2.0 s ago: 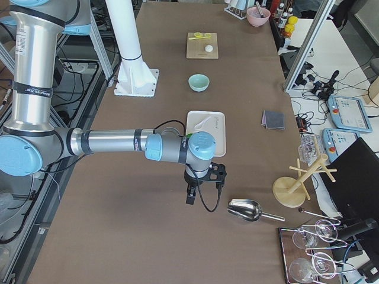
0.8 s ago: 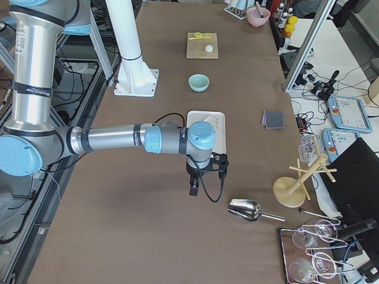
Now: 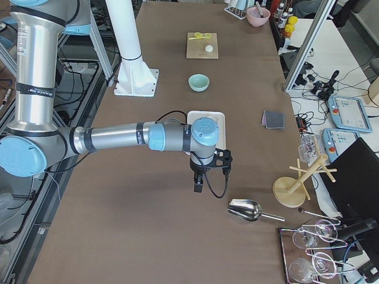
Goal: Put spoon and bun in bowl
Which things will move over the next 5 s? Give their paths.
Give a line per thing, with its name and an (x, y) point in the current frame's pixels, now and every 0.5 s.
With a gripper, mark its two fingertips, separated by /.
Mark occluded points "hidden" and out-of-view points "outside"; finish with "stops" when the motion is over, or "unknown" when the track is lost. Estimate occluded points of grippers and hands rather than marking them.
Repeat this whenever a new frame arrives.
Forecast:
white spoon: hidden hidden hidden hidden (202, 124) (202, 124) (202, 124) (202, 123) (202, 121) (202, 112) (203, 98)
robot's left gripper: outside outside outside (220, 7)/(217, 11) (221, 16)/(217, 20) (222, 18)/(217, 22) (222, 18)/(217, 22) (222, 18)/(217, 22) (222, 18)/(217, 22) (222, 18)/(217, 22) (219, 28)/(214, 33)
robot's right gripper: (199, 168)/(198, 188) (201, 164)/(202, 183) (206, 155)/(208, 174) (211, 141)/(218, 157) (216, 118)/(226, 131) (209, 110)/(220, 119) (204, 114)/(215, 122) (203, 114)/(212, 122) (206, 117)/(208, 119) (209, 104)/(211, 106) (216, 88)/(217, 90)

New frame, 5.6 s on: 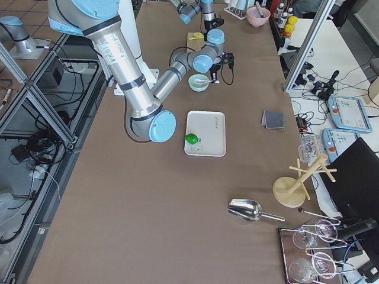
white spoon: (204, 82) (200, 78) (198, 75) (197, 73) (197, 75) (197, 77) (200, 79) (203, 81) hidden hidden hidden
robot's left gripper: (214, 42)/(208, 47) (212, 44)/(206, 49) (207, 46)/(202, 49) (203, 44)/(202, 45) (210, 41)/(209, 42) (212, 39)/(212, 39) (213, 39)/(212, 39) (210, 49)/(210, 50) (198, 68)/(197, 68) (198, 74)/(198, 74) (207, 61)/(204, 65)
robot's right gripper: (212, 80)/(213, 82) (207, 76)/(207, 78) (206, 73)/(206, 76) (205, 72)/(205, 74) (207, 74)/(207, 77) (204, 77)/(204, 79) (204, 71)/(204, 80) (214, 73)/(214, 85) (222, 90)/(223, 103) (223, 94)/(224, 108) (228, 99)/(230, 113)

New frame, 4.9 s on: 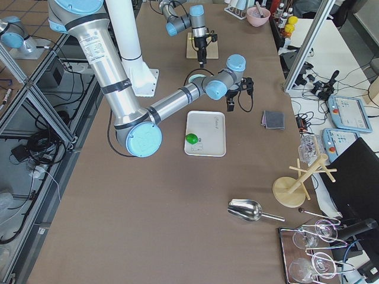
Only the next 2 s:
robot's left gripper: (204, 66)/(201, 70) (225, 29)/(221, 35) outside/(227, 3) outside outside
robot's right gripper: (226, 97)/(228, 110) (228, 120)/(232, 135) (220, 151)/(225, 169) (214, 173)/(218, 191) (208, 184)/(209, 204)

